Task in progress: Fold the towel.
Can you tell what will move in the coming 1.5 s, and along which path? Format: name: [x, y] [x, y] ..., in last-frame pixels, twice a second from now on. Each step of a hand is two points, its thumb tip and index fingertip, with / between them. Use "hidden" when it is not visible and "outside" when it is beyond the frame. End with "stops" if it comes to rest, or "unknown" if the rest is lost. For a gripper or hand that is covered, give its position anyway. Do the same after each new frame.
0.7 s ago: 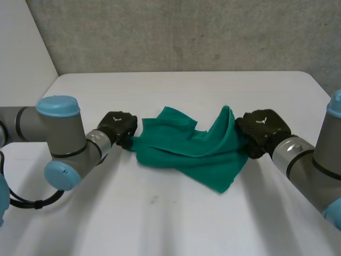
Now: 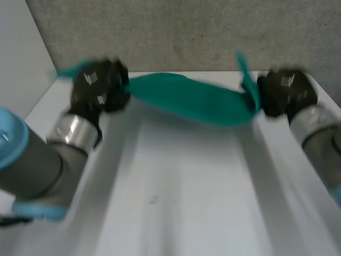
green towel: [183, 95] [195, 148] stops
left robot hand: [128, 93]/[125, 82] [139, 164]/[138, 150] [137, 167]/[137, 153] [137, 167]/[137, 153]
right robot hand: [261, 104]/[258, 87] [256, 159]/[238, 124] [209, 180]/[187, 169] [206, 167]/[198, 162]

